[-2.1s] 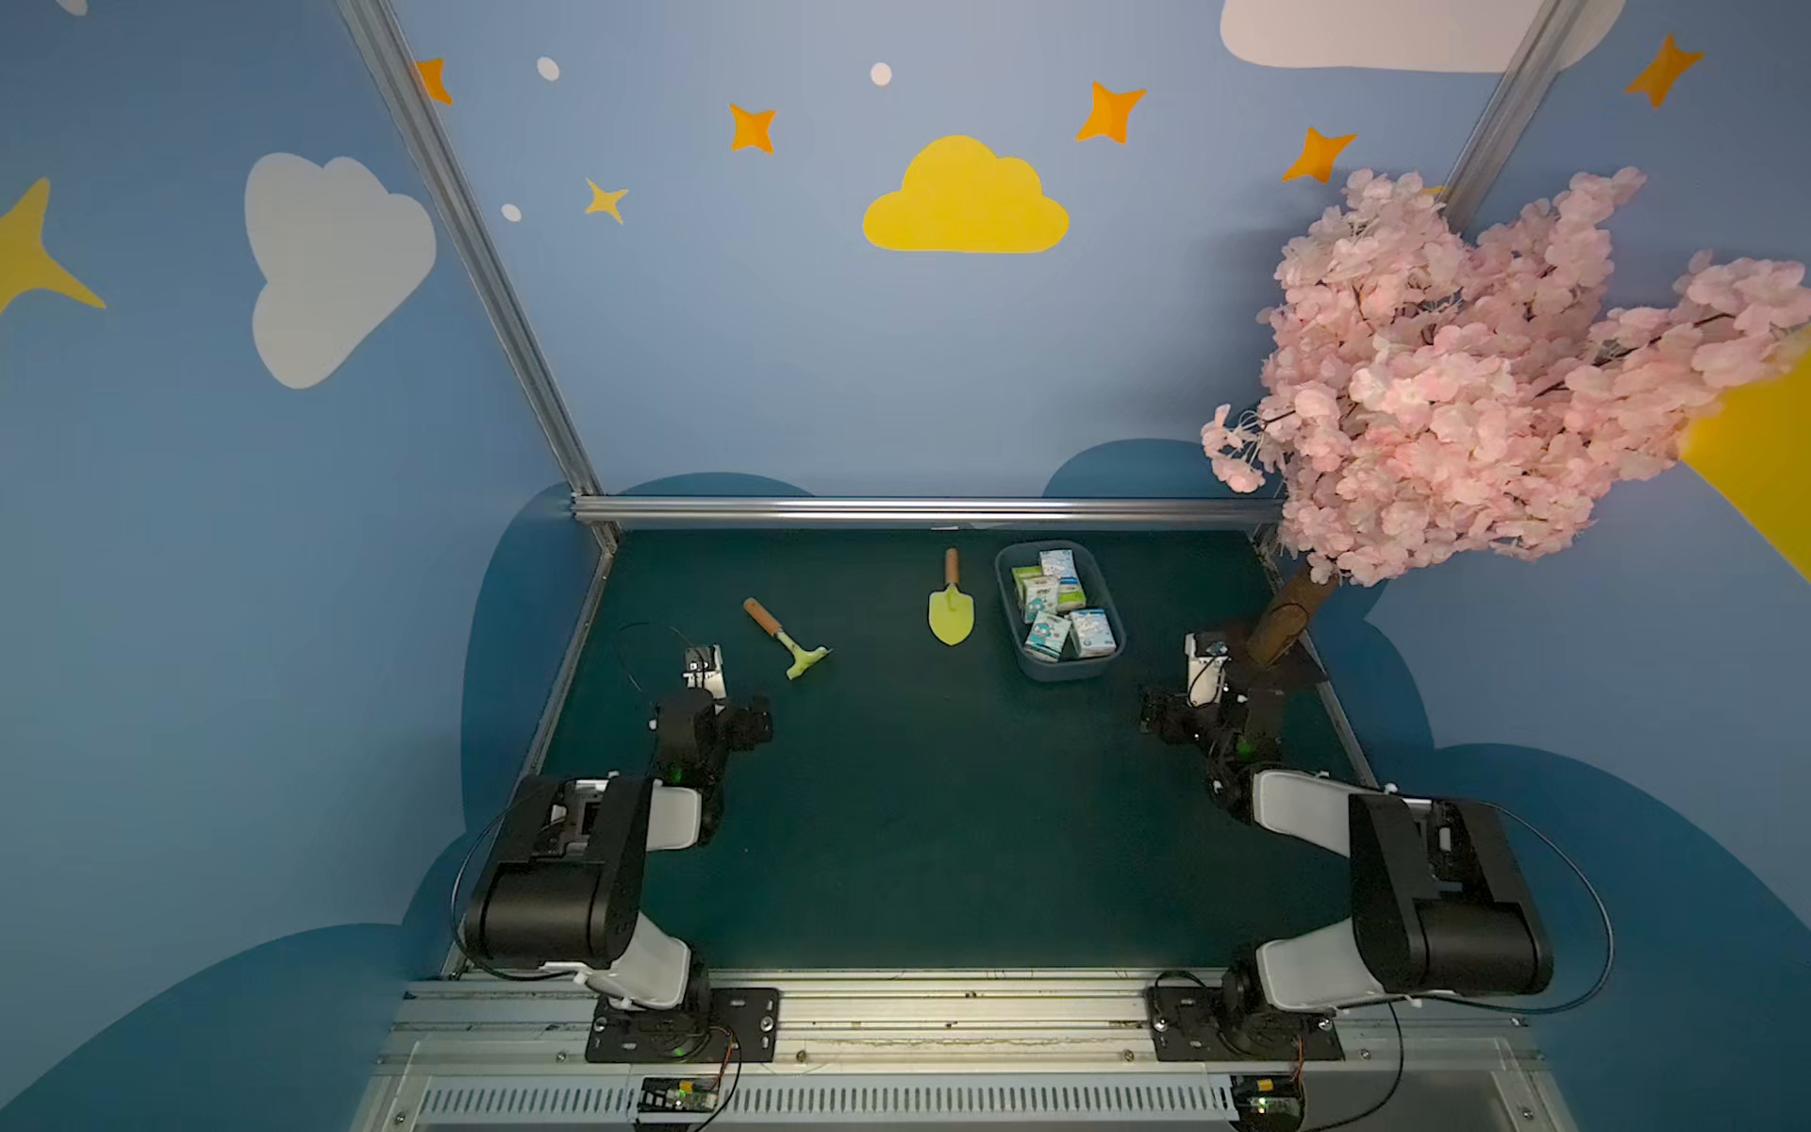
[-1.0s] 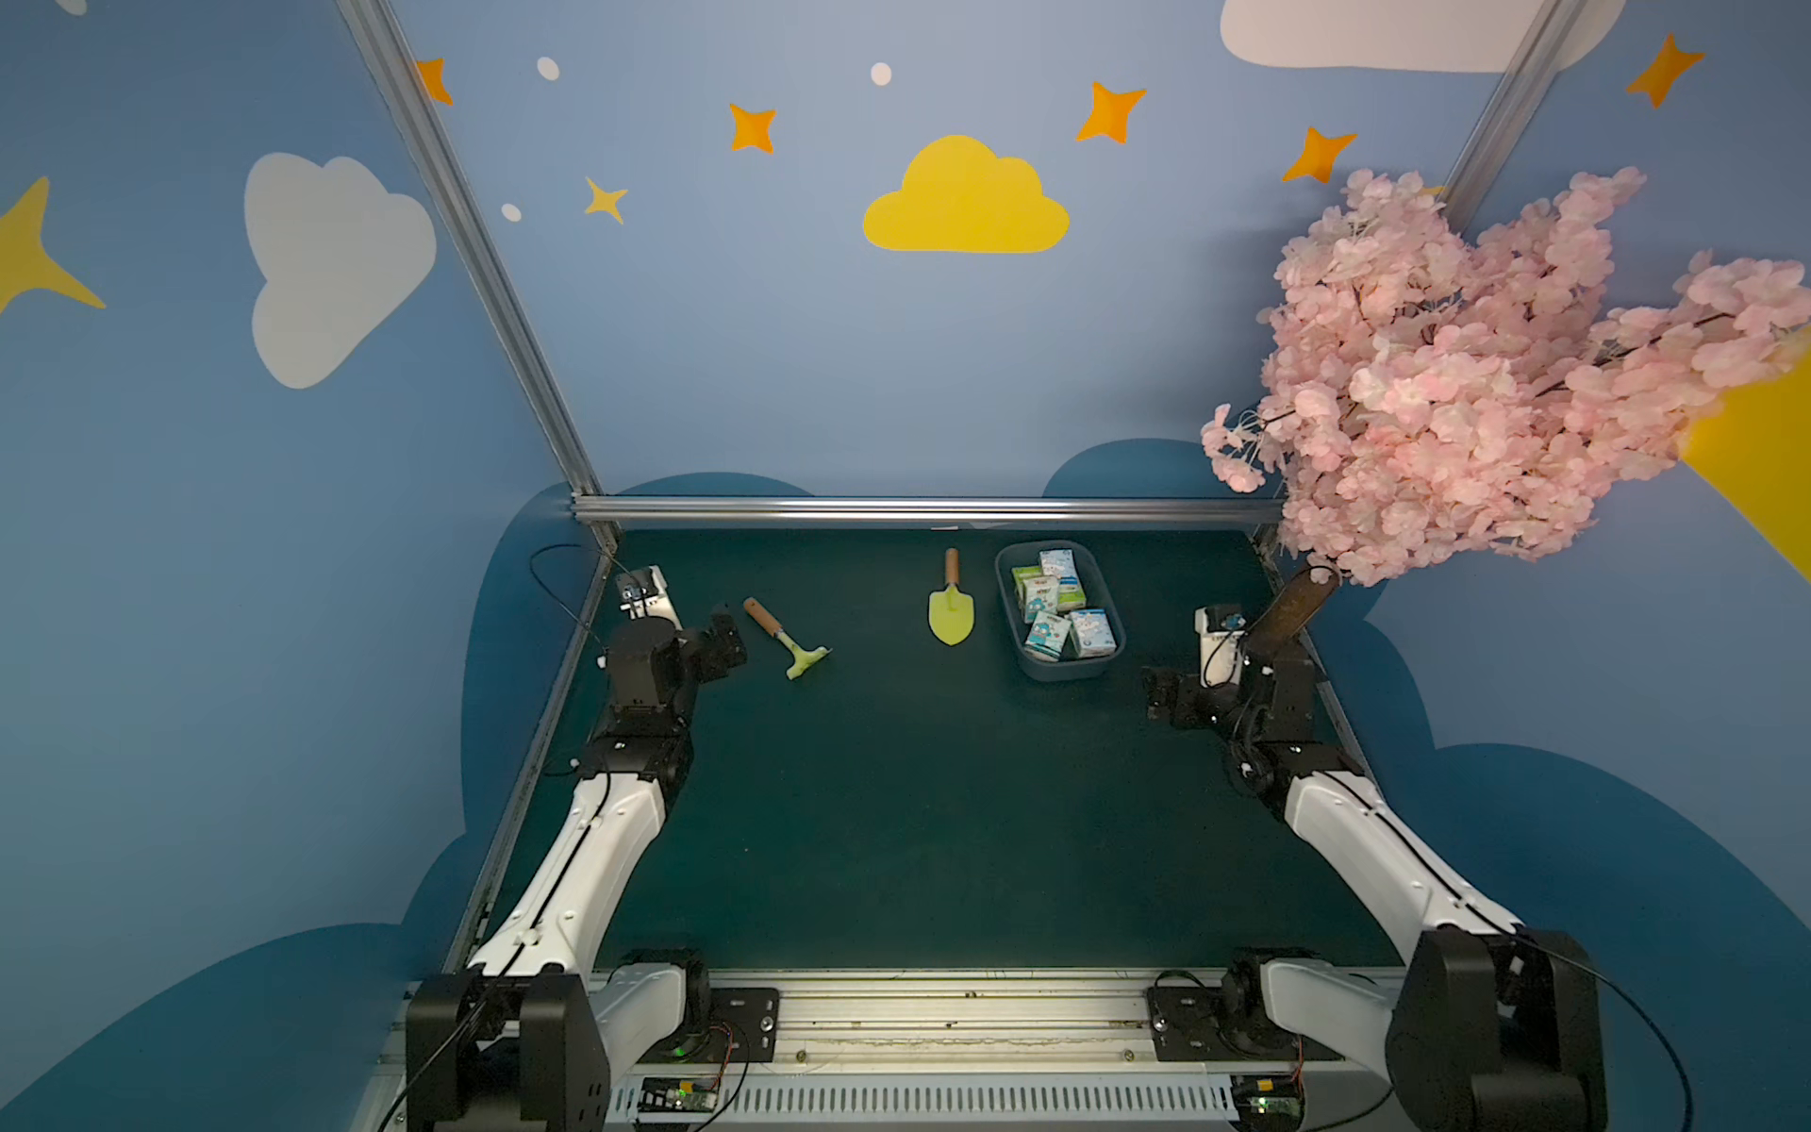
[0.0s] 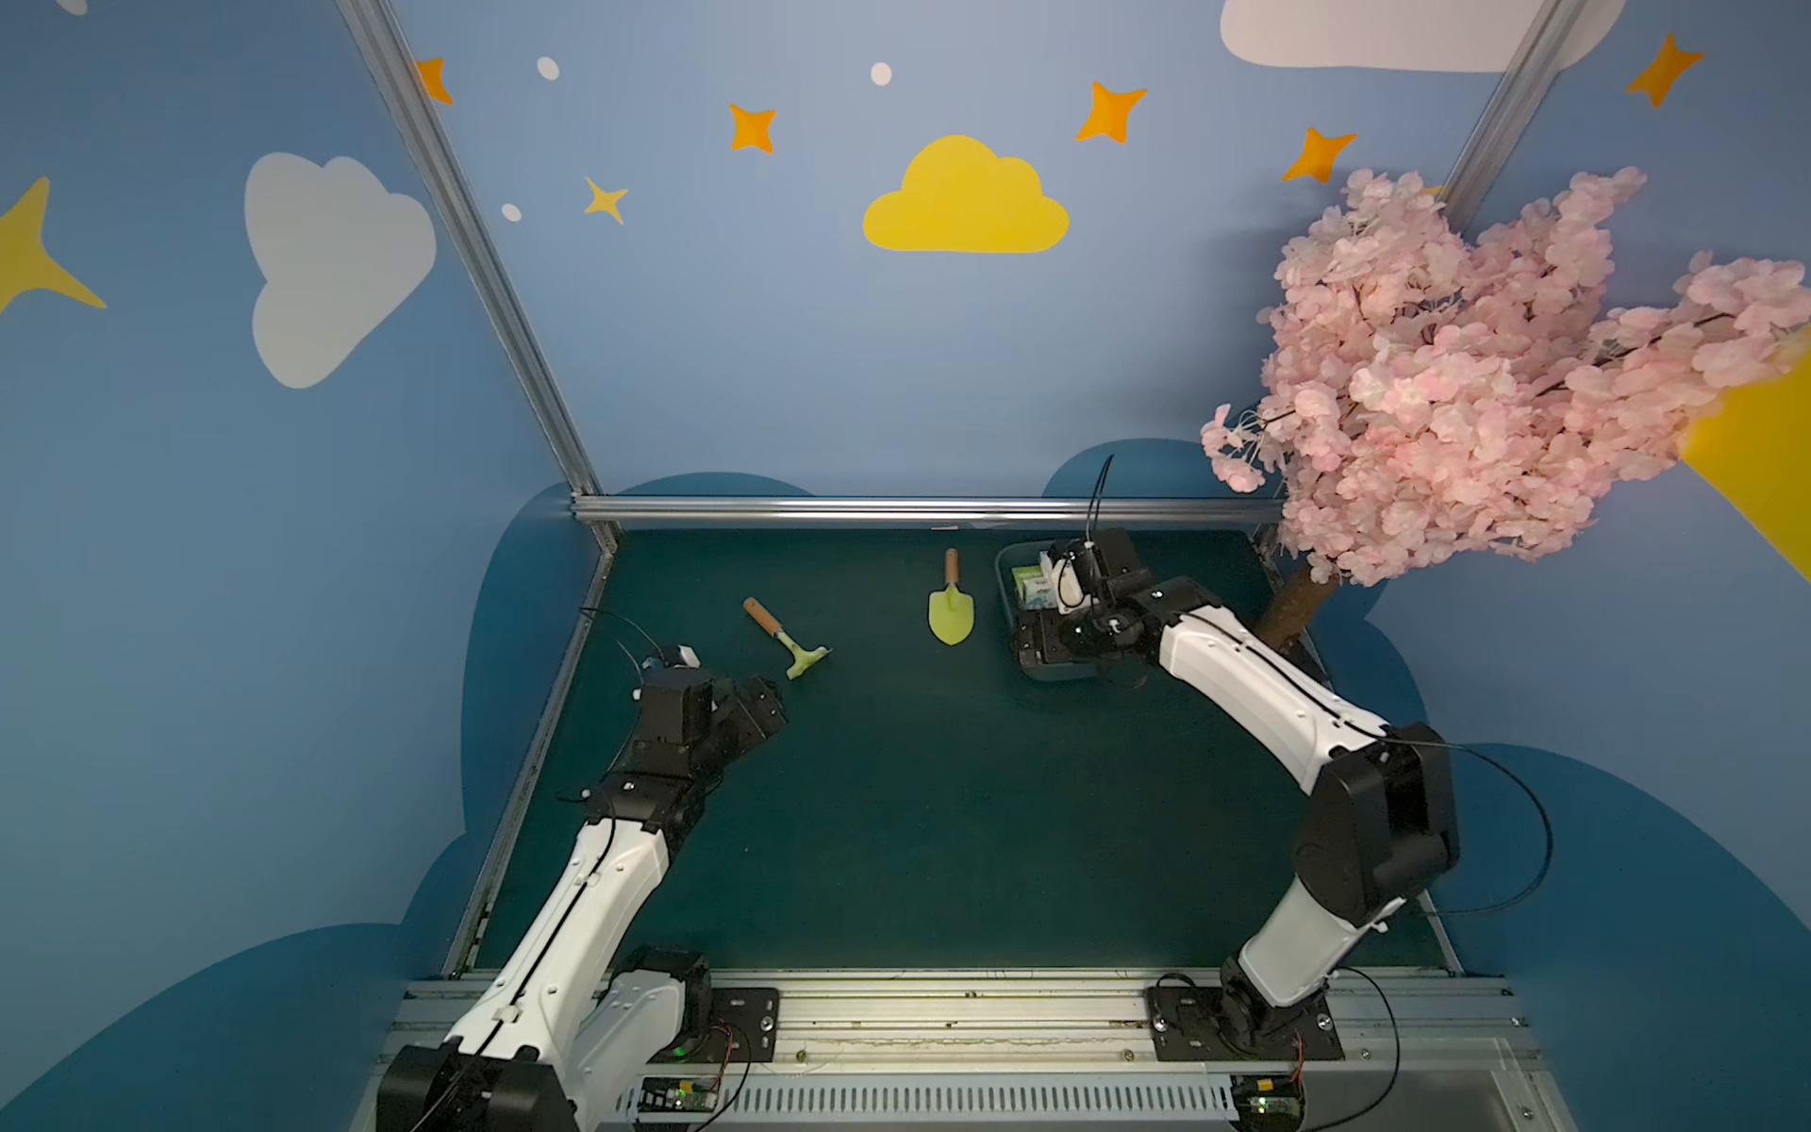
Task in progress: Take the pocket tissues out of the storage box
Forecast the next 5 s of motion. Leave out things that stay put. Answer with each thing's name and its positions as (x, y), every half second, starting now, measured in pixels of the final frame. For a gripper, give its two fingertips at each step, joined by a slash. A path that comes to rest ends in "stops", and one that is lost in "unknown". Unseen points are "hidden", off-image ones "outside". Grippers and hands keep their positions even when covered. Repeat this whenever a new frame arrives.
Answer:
blue plastic storage box: (1058, 608) (1058, 608) (1058, 609) (1058, 611) (1058, 621) (1027, 666) (988, 688) (965, 694) stops
teal tissue pack: hidden (1047, 634) (1047, 634) (1047, 637) (1045, 649) (1010, 694) (972, 720) (946, 724) stops
light blue tissue pack: hidden (1092, 631) (1092, 631) (1092, 634) (1090, 643) (1058, 691) (1022, 715) (998, 722) stops
robot's left gripper: (716, 724)/(773, 688) (717, 742)/(772, 698) (714, 747)/(768, 701) (715, 749)/(769, 703) (714, 749)/(769, 703) (709, 742)/(766, 698) (711, 741)/(769, 699) (705, 741)/(764, 699) (716, 736)/(777, 702) (786, 706)/(849, 688) (892, 689)/(958, 701)
robot's right gripper: (1012, 645)/(1071, 640) (995, 620)/(1048, 615) (1010, 624)/(1032, 621) (1009, 628)/(1016, 627) (1010, 640)/(1013, 639) (975, 691)/(978, 690) (929, 717)/(932, 716) (900, 716)/(913, 716) (908, 696)/(943, 694) (1006, 685)/(1058, 684) (1092, 704)/(1164, 716)

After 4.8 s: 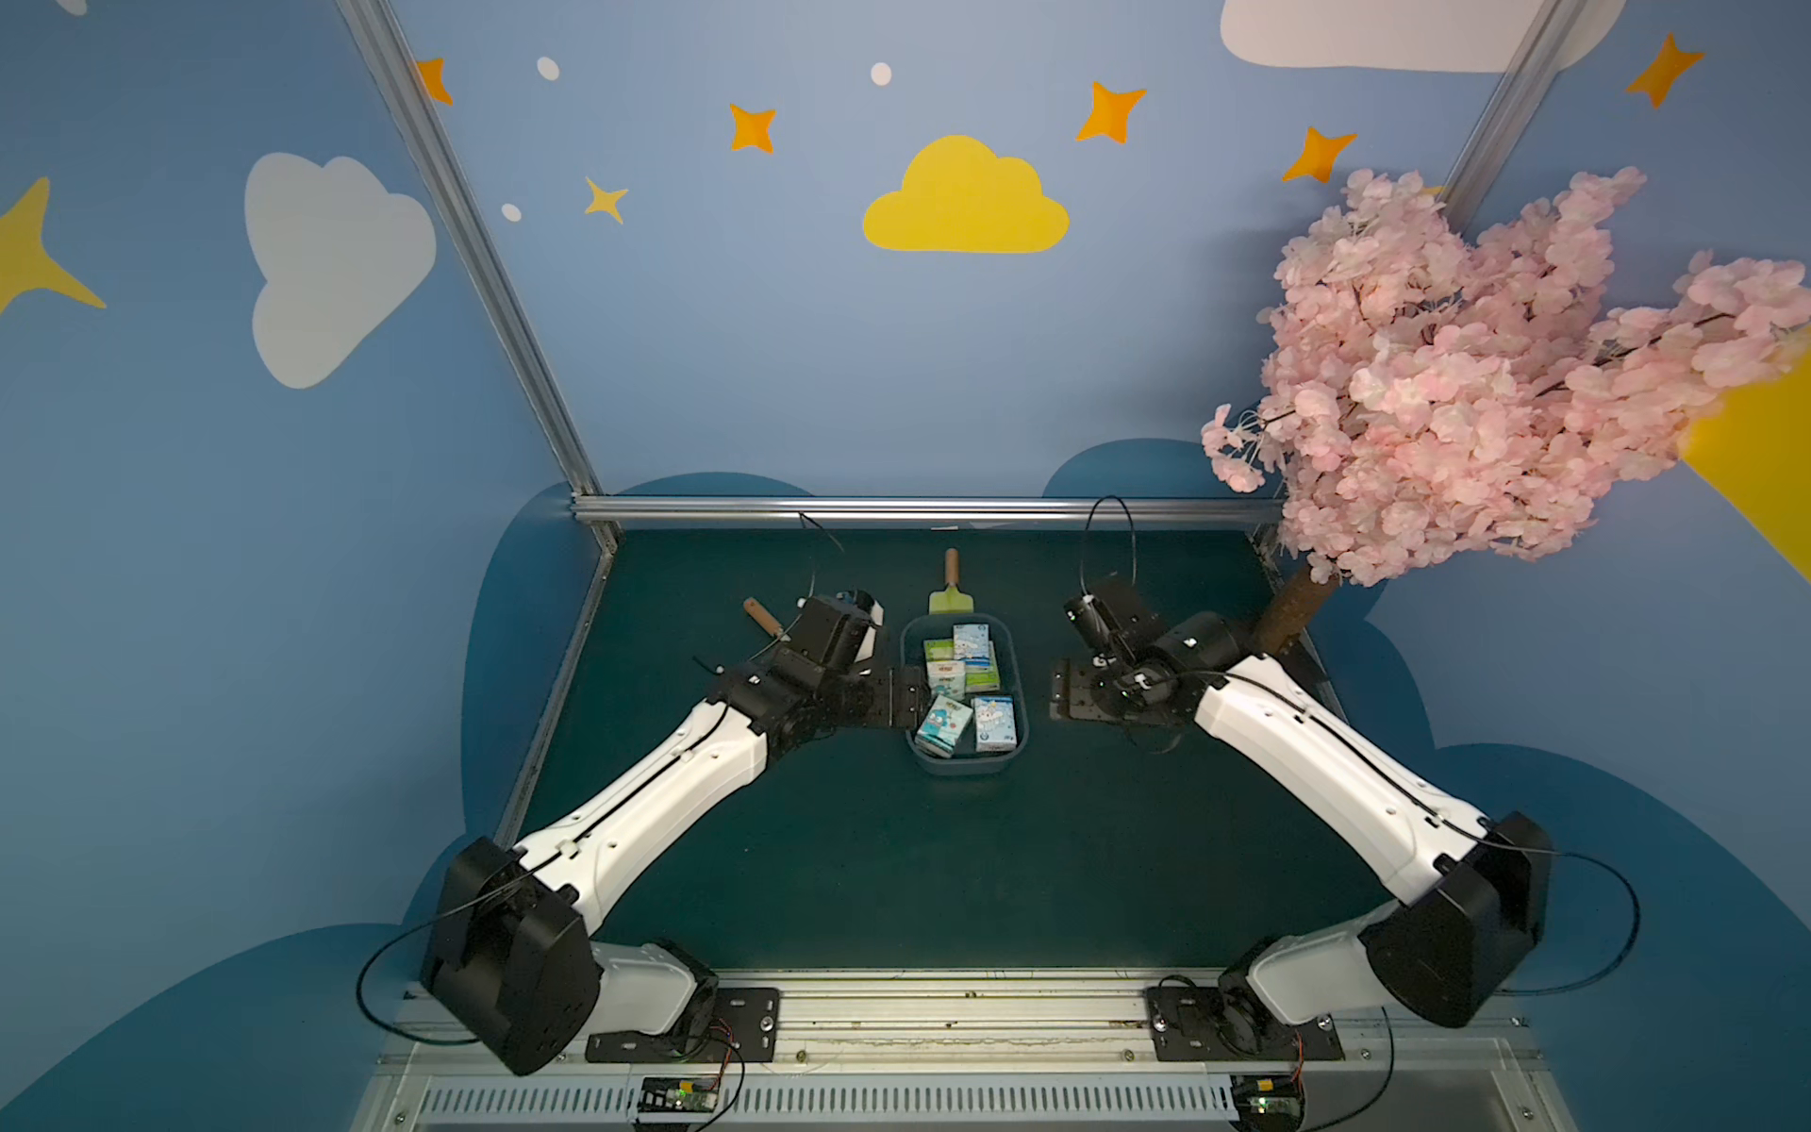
teal tissue pack: (942, 724) (942, 724) (942, 724) (942, 724) (940, 724) (912, 728) (843, 773) (831, 807) stops
robot's left gripper: (858, 689)/(924, 691) (922, 697)/(973, 710) (929, 710)/(968, 724) (929, 711)/(968, 728) (932, 716)/(963, 732) (914, 698)/(949, 711) (823, 762)/(860, 764) (819, 799)/(853, 798) (822, 810)/(854, 809) (820, 811)/(857, 811) (818, 774)/(871, 774)
robot's right gripper: (1062, 696)/(1129, 701) (1118, 719)/(1193, 739) (1141, 717)/(1214, 744) (1148, 715)/(1221, 744) (1145, 715)/(1219, 744) (1122, 714)/(1193, 741) (1088, 706)/(1153, 731) stops

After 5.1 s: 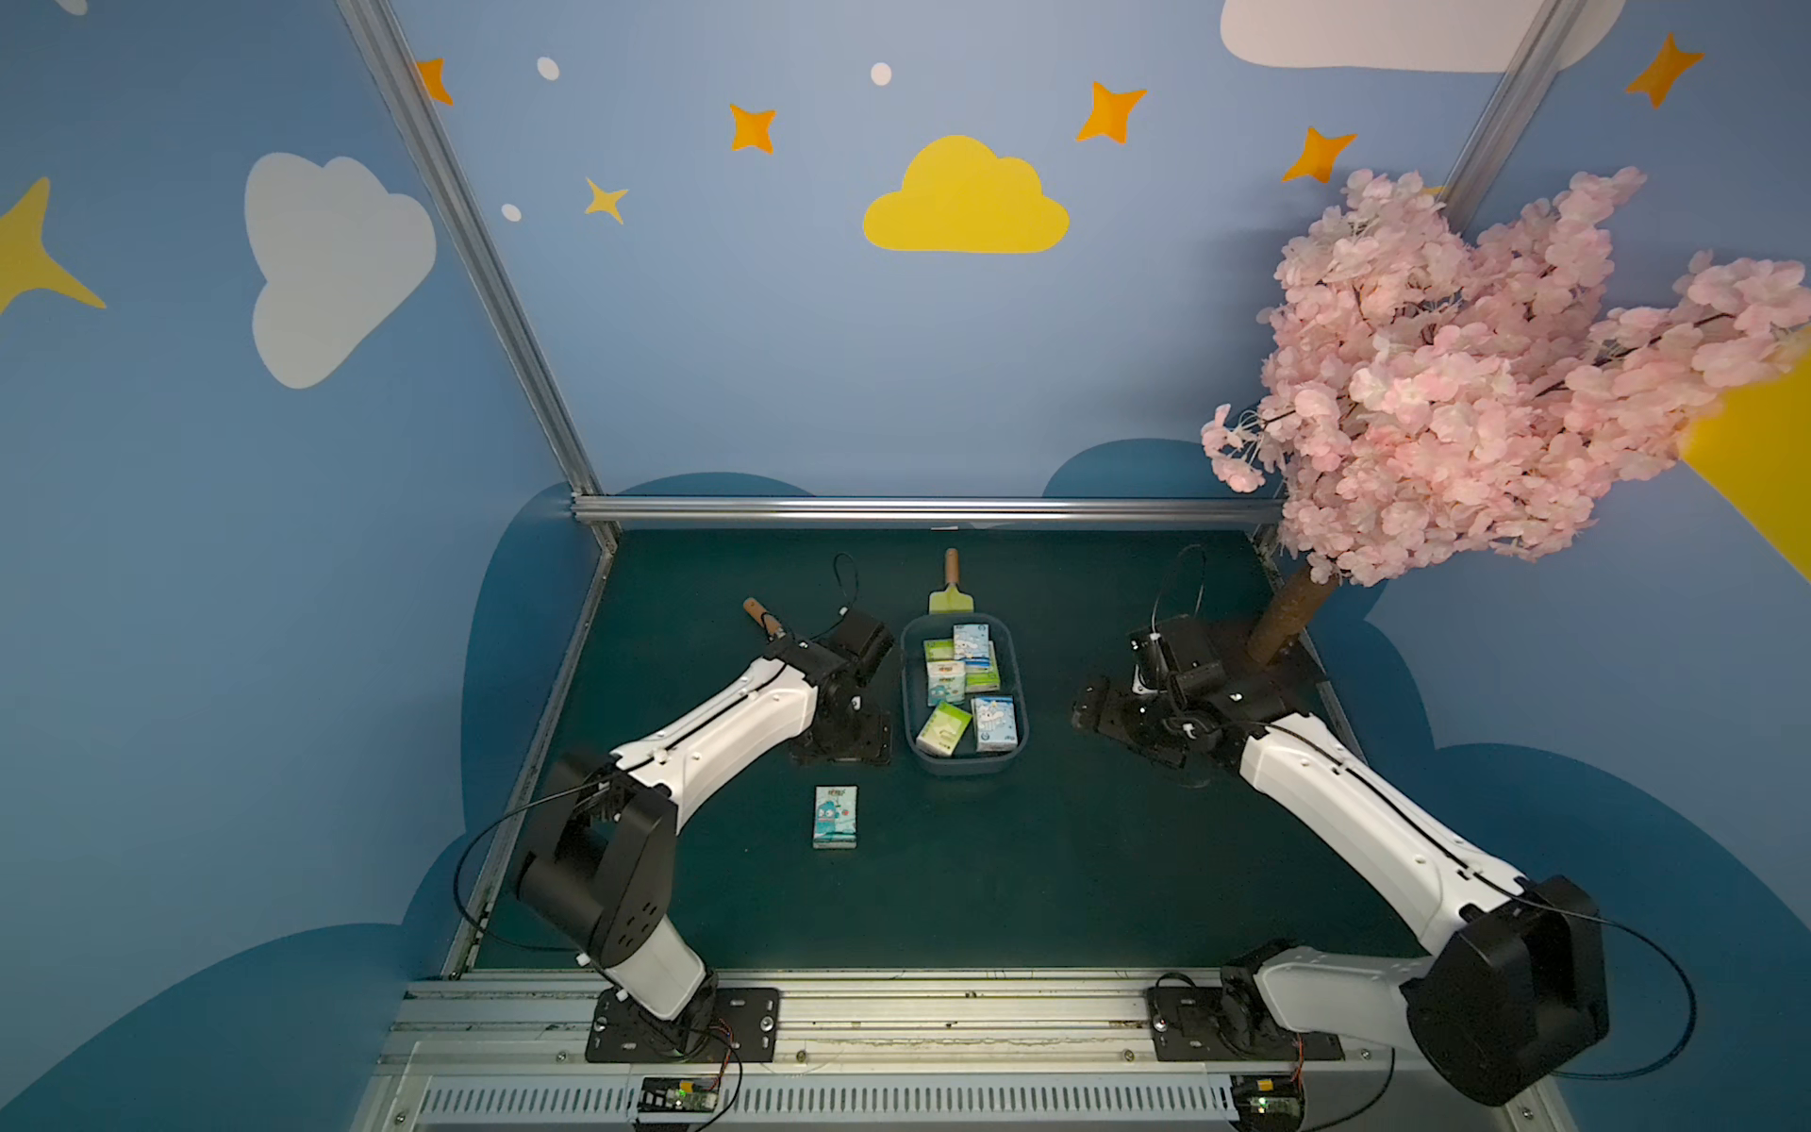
pale green and white tissue pack: (945, 727) (945, 727) (945, 727) (945, 727) (945, 727) (945, 727) (939, 729) (925, 732) (903, 758) (905, 801) (920, 809)
robot's left gripper: (821, 755)/(877, 755) (867, 685)/(936, 696) (923, 693)/(968, 706) (933, 711)/(965, 725) (930, 716)/(964, 732) (933, 720)/(966, 736) (934, 723)/(960, 735) (922, 709)/(952, 718) (891, 748)/(924, 746) (892, 790)/(923, 785) (907, 800)/(937, 797)
robot's right gripper: (1077, 706)/(1140, 732) (1091, 707)/(1156, 734) (1110, 714)/(1176, 735) (1136, 725)/(1203, 731) (1131, 727)/(1198, 725) (1129, 724)/(1196, 722) (1126, 722)/(1192, 721) (1116, 718)/(1181, 720) (1102, 718)/(1165, 720) (1104, 716)/(1166, 718) (1115, 729)/(1177, 731)

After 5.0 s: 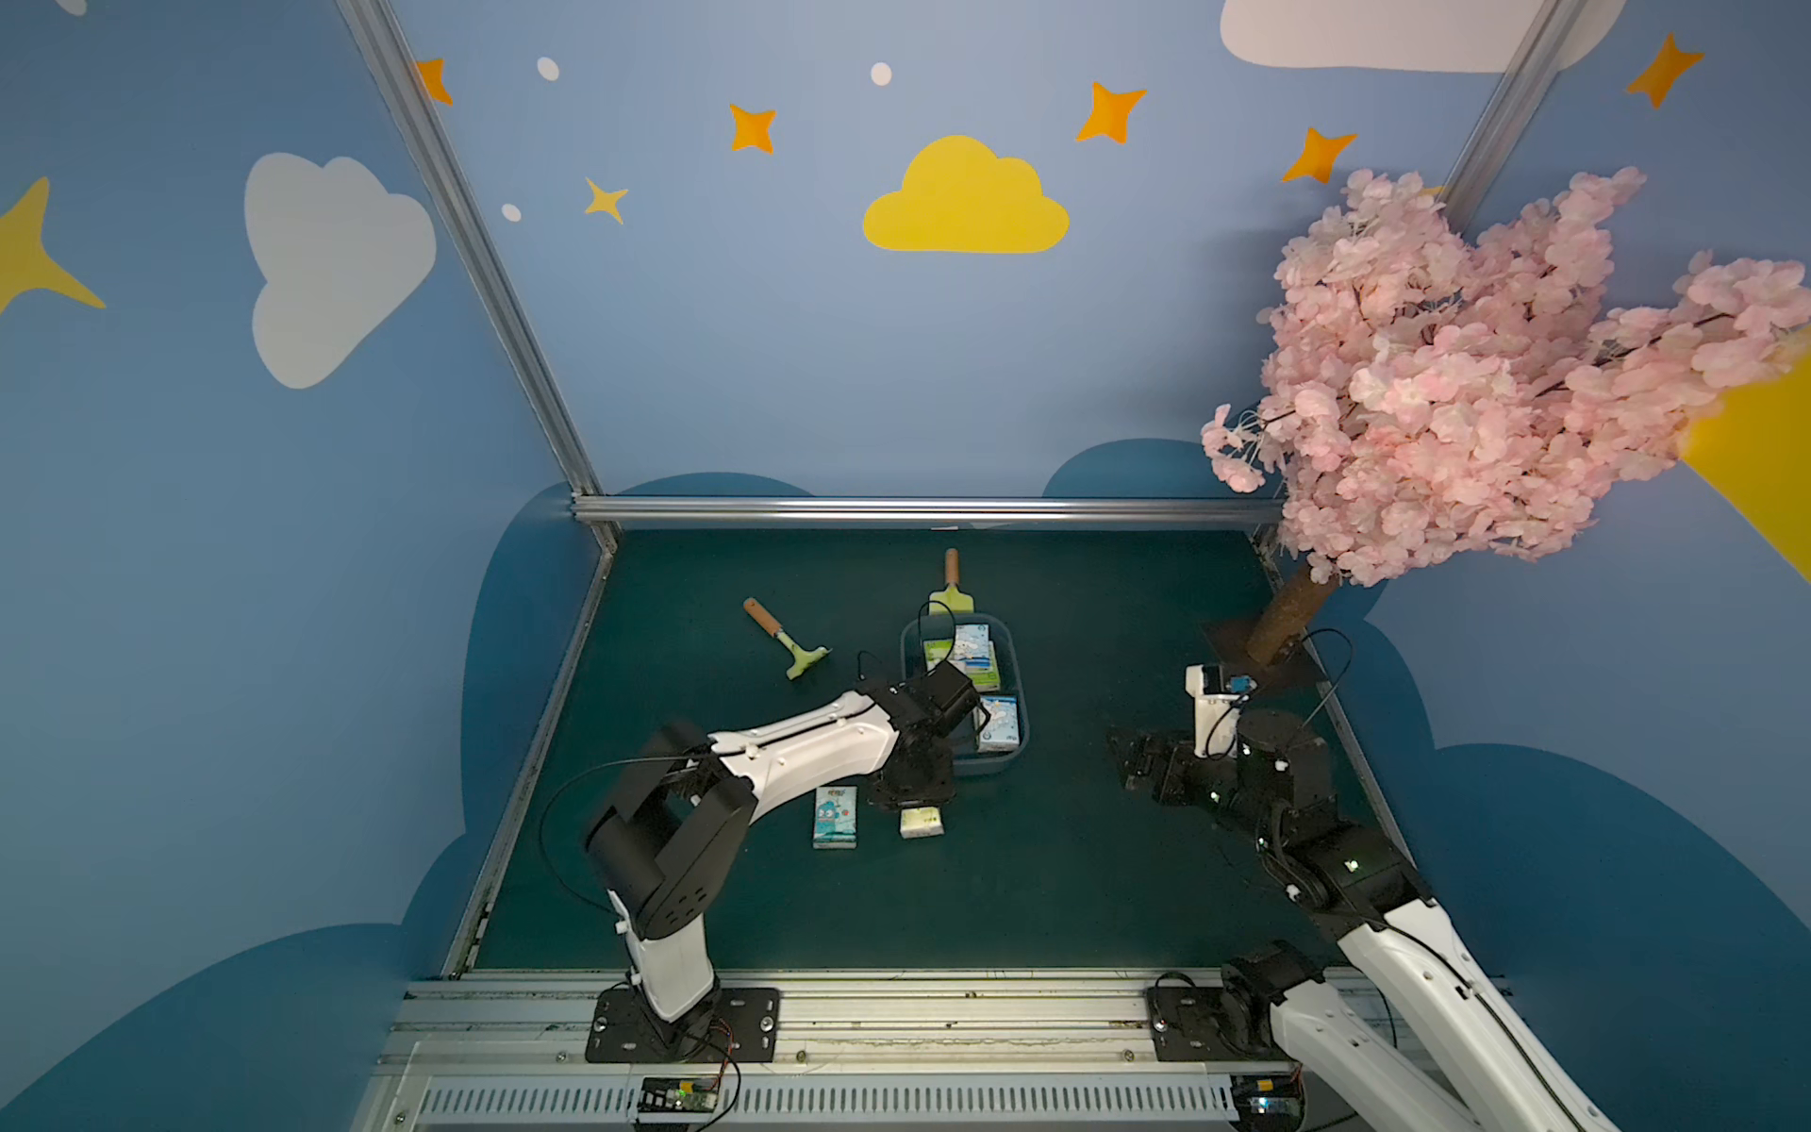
robot's left gripper: (907, 800)/(937, 797) (910, 807)/(943, 805) (906, 808)/(948, 806) (898, 787)/(954, 783) (848, 746)/(919, 735) (783, 735)/(852, 723) (770, 721)/(839, 730) (772, 727)/(840, 755) (779, 728)/(845, 759) stops
robot's right gripper: (1115, 729)/(1177, 731) (1116, 730)/(1180, 732) (1116, 731)/(1179, 732) (1114, 723)/(1179, 725) (1092, 707)/(1156, 709) (1030, 711)/(1096, 710) (974, 702)/(1026, 700) (972, 721)/(1019, 717) stops

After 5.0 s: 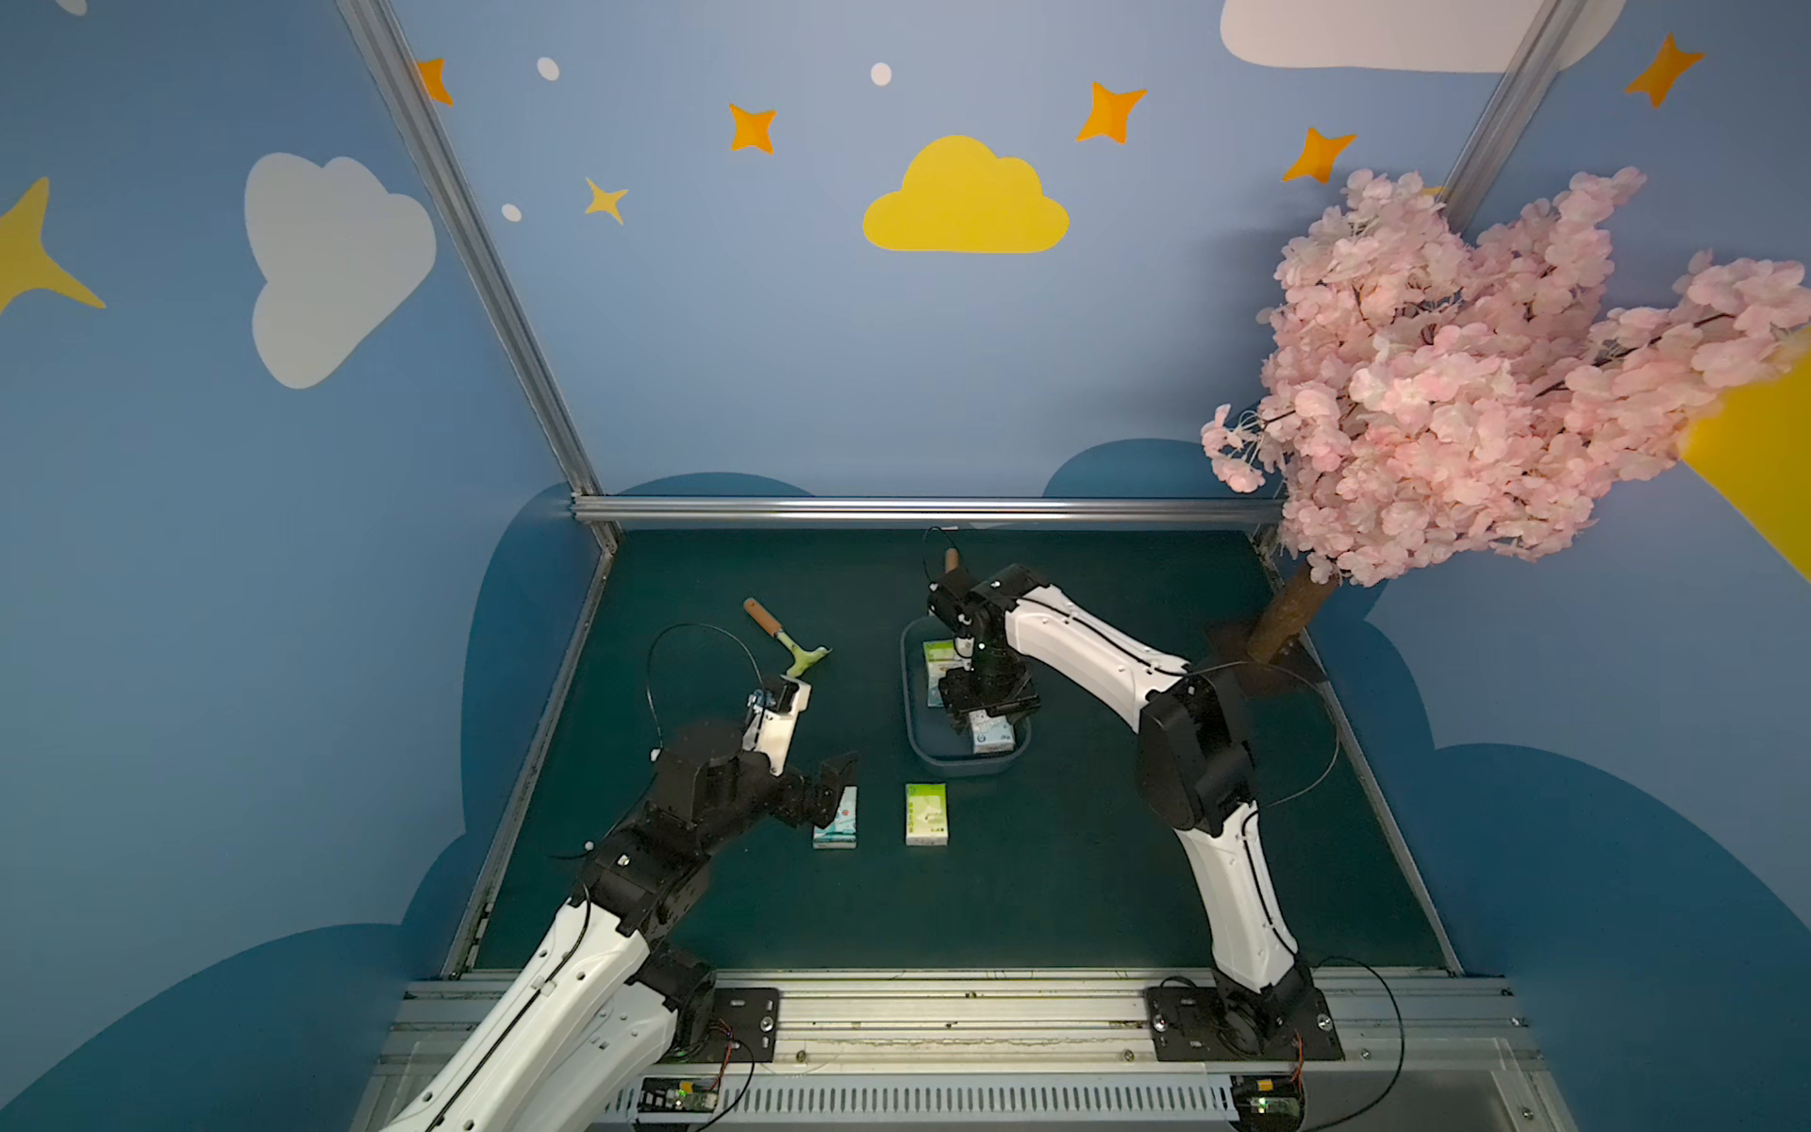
light blue tissue pack: (990, 727) (990, 727) (990, 727) (992, 722) (1001, 729) (1018, 783) (1011, 795) (1015, 811) stops
robot's right gripper: (961, 729)/(1010, 719) (966, 727)/(1017, 715) (970, 736)/(1012, 726) (973, 731)/(1006, 725) (989, 723)/(1025, 718) (1002, 786)/(1040, 780) (993, 799)/(1030, 794) (1001, 819)/(1037, 814) (995, 825)/(1034, 819) (989, 815)/(1044, 806) (975, 732)/(1034, 723)

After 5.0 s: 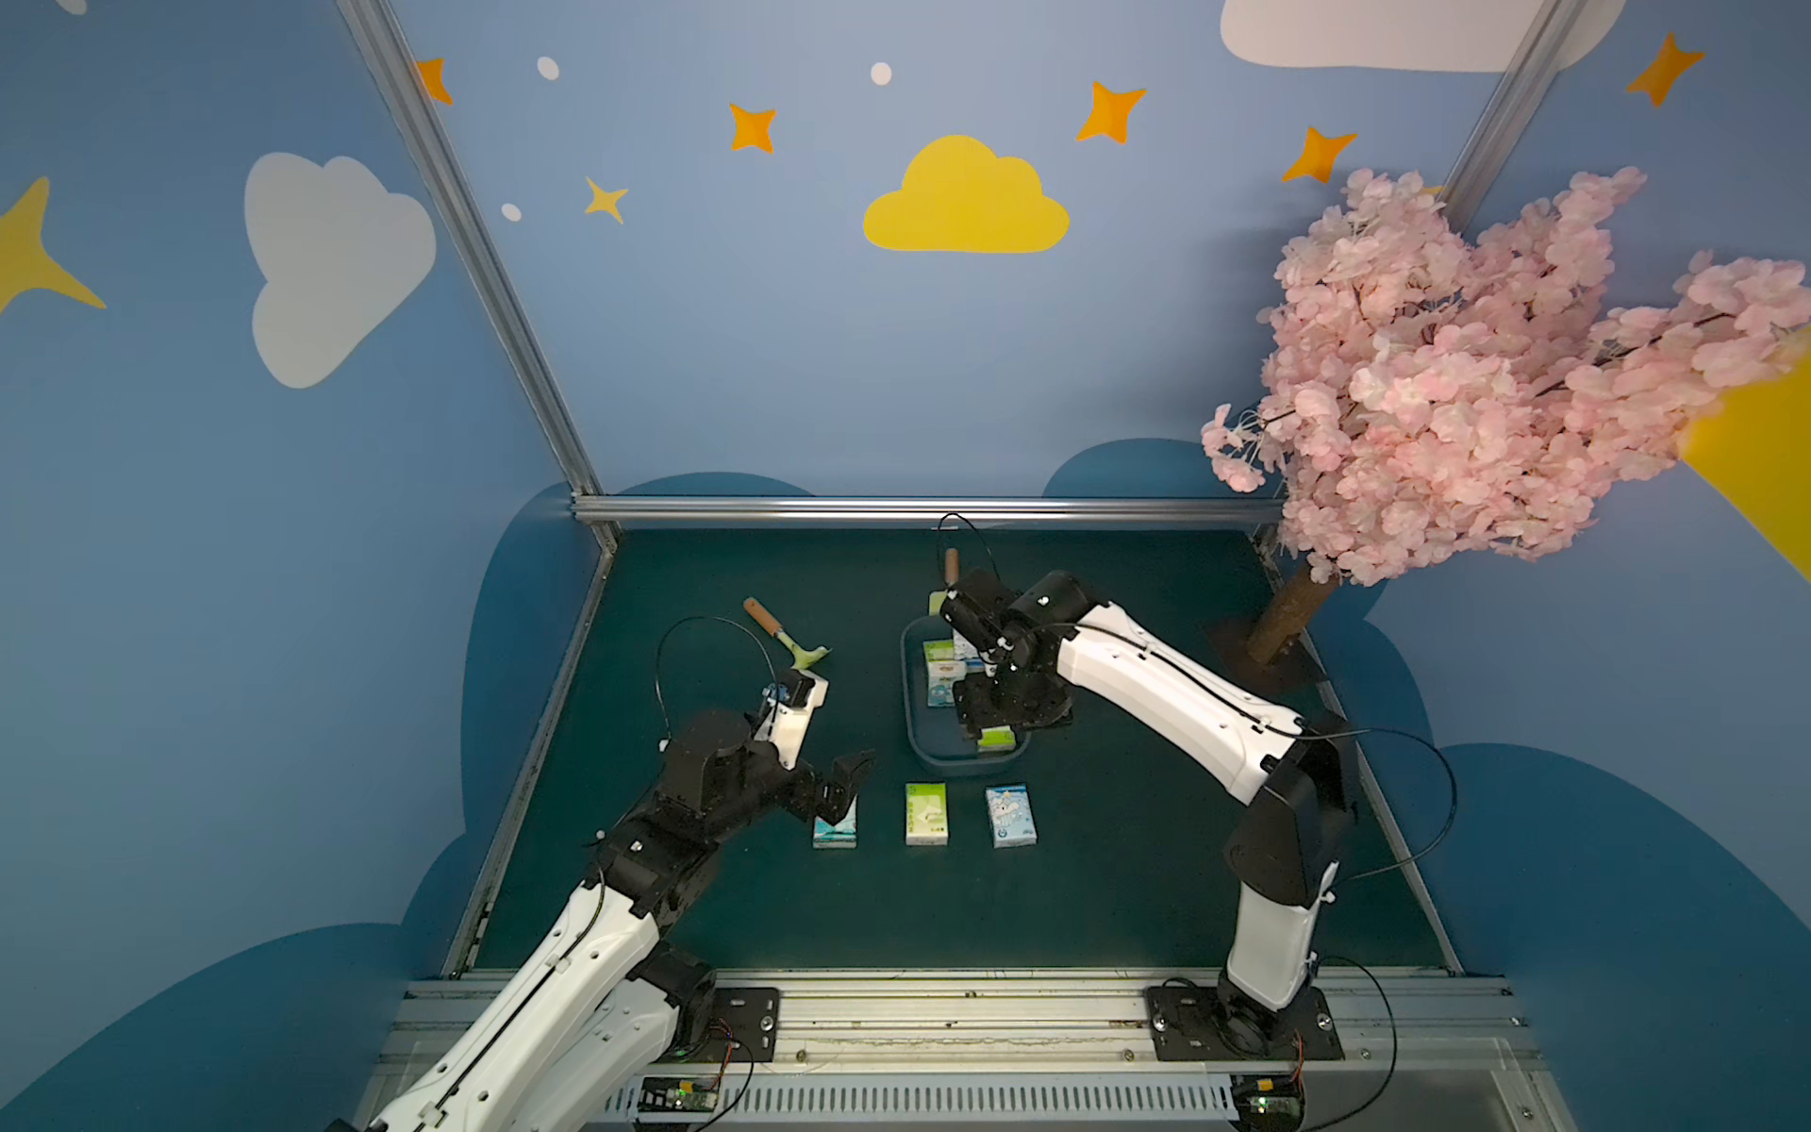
bright green tissue pack: (993, 724) (993, 724) (993, 724) (977, 729) (978, 730) (979, 730) (979, 730) (990, 719) (1038, 745) (1069, 770) (1074, 792)
robot's left gripper: (810, 716)/(871, 753) (811, 714)/(871, 752) (812, 712)/(872, 751) (808, 710)/(869, 748) (806, 710)/(868, 747) (806, 711)/(868, 748) (807, 711)/(868, 748) (808, 712)/(870, 749) (811, 701)/(873, 731) (793, 701)/(860, 717) (781, 705)/(849, 717)
robot's right gripper: (975, 732)/(1034, 723) (965, 707)/(1017, 700) (963, 721)/(1013, 712) (959, 729)/(1001, 721) (959, 730)/(1007, 720) (954, 731)/(1002, 722) (962, 733)/(995, 726) (971, 717)/(1004, 711) (1014, 724)/(1050, 719) (1056, 781)/(1092, 775) (1063, 802)/(1098, 798)

